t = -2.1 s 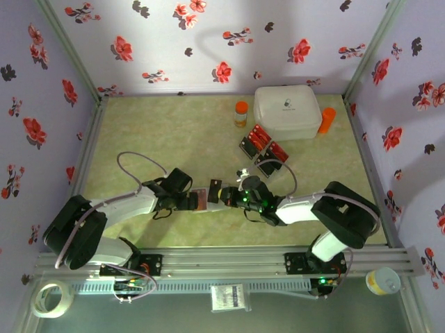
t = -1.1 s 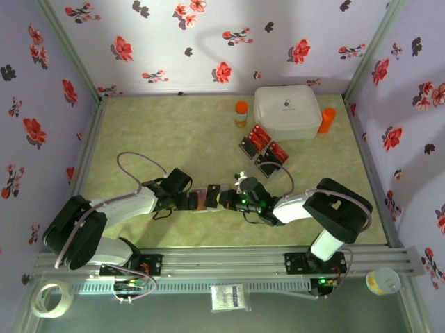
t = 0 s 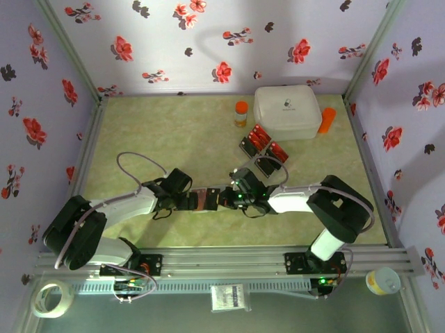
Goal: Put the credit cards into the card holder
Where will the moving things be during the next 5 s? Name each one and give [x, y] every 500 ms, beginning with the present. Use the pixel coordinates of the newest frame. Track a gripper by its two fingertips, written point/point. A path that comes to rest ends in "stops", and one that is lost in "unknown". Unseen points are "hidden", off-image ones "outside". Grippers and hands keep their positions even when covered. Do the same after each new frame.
black credit card: [212, 199] [210, 199] [207, 199] [204, 199] [203, 199] [202, 199] stops
robot's left gripper: [168, 202]/[192, 202] [168, 202]/[192, 202] [168, 202]/[192, 202] [168, 202]/[192, 202] [168, 202]/[192, 202] [168, 202]/[191, 201] [168, 202]/[191, 200] [164, 200]/[188, 197] [164, 199]/[188, 196] [164, 199]/[188, 196] [166, 195]/[190, 192]
robot's right gripper: [219, 201]/[219, 201] [218, 201]/[218, 201] [215, 201]/[215, 201] [211, 199]/[216, 200] [211, 194]/[213, 194] [207, 198]/[209, 198] [203, 198]/[206, 198] [204, 194]/[208, 194] [207, 193]/[208, 193] [205, 197]/[206, 197] [205, 197]/[205, 197]

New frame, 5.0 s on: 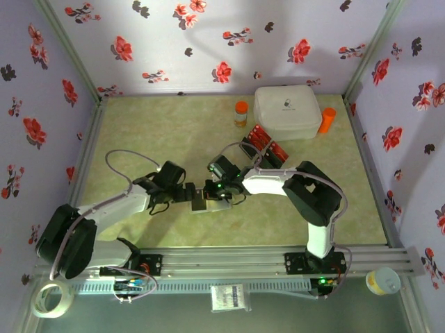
robot's left gripper: [166, 195]/[190, 192] [173, 184]/[197, 181] [188, 185]/[212, 184] [191, 191]/[215, 192] [189, 195]/[213, 196] [189, 195]/[213, 196] [189, 195]/[213, 196] [190, 194]/[213, 196] [191, 196]/[210, 197] stops
robot's right gripper: [205, 197]/[205, 197] [213, 185]/[213, 185] [223, 185]/[223, 185] [222, 188]/[223, 188] [217, 190]/[218, 191] [221, 186]/[222, 186] [222, 190]/[223, 190] [218, 190]/[218, 191] [217, 189]/[219, 189] [217, 189]/[223, 190] [216, 190]/[222, 191]

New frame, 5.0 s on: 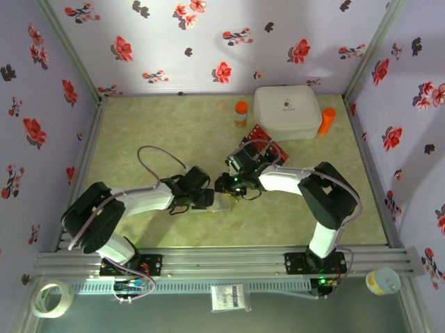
robot's left gripper: [190, 196]/[209, 197] [183, 196]/[206, 197] [182, 189]/[206, 190] [170, 182]/[194, 180] [166, 186]/[190, 183] [165, 190]/[189, 188] [166, 195]/[190, 192] [169, 199]/[192, 196] stops
robot's right gripper: [216, 190]/[222, 191] [213, 190]/[218, 192] [210, 188]/[216, 191] [200, 187]/[208, 190] [195, 189]/[203, 192] [194, 190]/[202, 193] [199, 193]/[199, 193] [198, 195]/[199, 195] [198, 194]/[201, 196] [202, 186]/[205, 187] [211, 193]/[211, 193]

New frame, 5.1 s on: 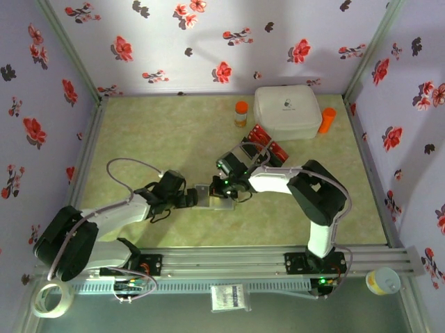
black credit card: [266, 166] [266, 166] [266, 166] hidden [266, 166] [266, 166] [266, 166] [262, 165] [256, 165] [245, 171] [231, 180]
robot's right gripper: [211, 194]/[211, 195] [210, 195]/[210, 195] [210, 195]/[210, 195] [225, 169]/[230, 170] [258, 162]/[265, 161] [266, 161]/[273, 159] [266, 165]/[271, 163] [268, 163]/[268, 163] [257, 167]/[257, 167] [246, 162]/[247, 162] [228, 188]/[228, 188]

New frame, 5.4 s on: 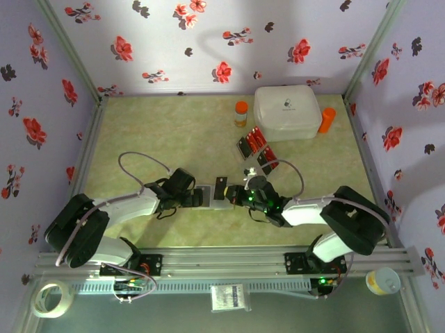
black credit card: [220, 188] [218, 187] [218, 189] [217, 189] [217, 189] [217, 190] [216, 192] [215, 195] [216, 198] stops
robot's right gripper: [226, 191]/[226, 191] [223, 189]/[223, 189] [224, 191]/[225, 191] [223, 192]/[223, 192] [222, 191]/[223, 192] [222, 192]/[222, 193] [223, 196]/[223, 196] [222, 199]/[222, 199] [222, 201]/[223, 201] stops

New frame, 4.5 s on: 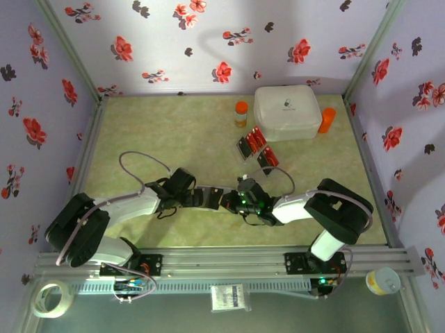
black credit card: [215, 198] [214, 199] [209, 199] [204, 199] [202, 199] [198, 199] [197, 199] stops
robot's left gripper: [174, 198]/[197, 197] [174, 198]/[197, 197] [174, 198]/[197, 197] [163, 202]/[187, 198] [160, 205]/[184, 200] [160, 205]/[184, 200] [160, 205]/[184, 200] [160, 205]/[184, 200] [160, 205]/[184, 200] [160, 201]/[184, 196] [162, 196]/[186, 191]
robot's right gripper: [221, 202]/[221, 202] [220, 202]/[220, 202] [211, 201]/[211, 201] [208, 195]/[212, 195] [210, 197]/[211, 197] [205, 197]/[206, 197] stops

